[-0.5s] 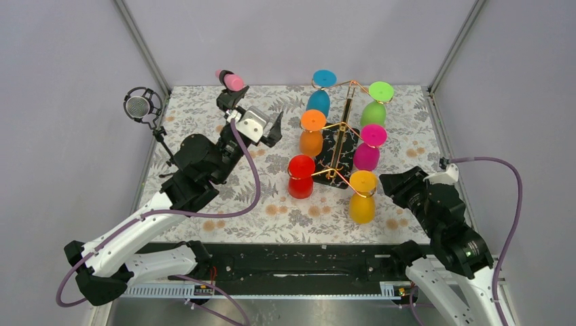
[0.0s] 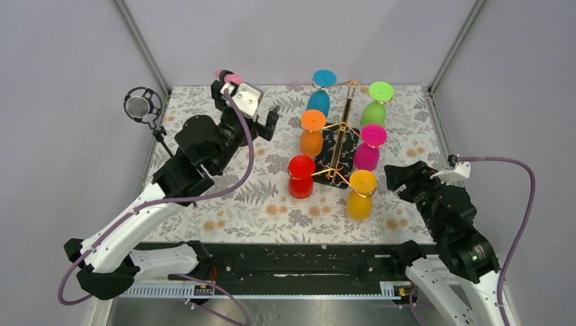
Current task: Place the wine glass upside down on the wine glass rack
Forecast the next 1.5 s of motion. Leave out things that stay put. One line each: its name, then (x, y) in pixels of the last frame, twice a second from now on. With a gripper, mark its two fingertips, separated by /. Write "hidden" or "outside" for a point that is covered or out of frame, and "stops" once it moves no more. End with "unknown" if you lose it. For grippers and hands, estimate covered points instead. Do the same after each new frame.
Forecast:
robot's left gripper: (244, 86)/(278, 105) (231, 133)/(262, 139) (232, 149)/(261, 151) (230, 147)/(259, 148)
robot's right gripper: (386, 165)/(401, 171) (375, 147)/(399, 153) (379, 144)/(403, 148) (377, 144)/(402, 149)

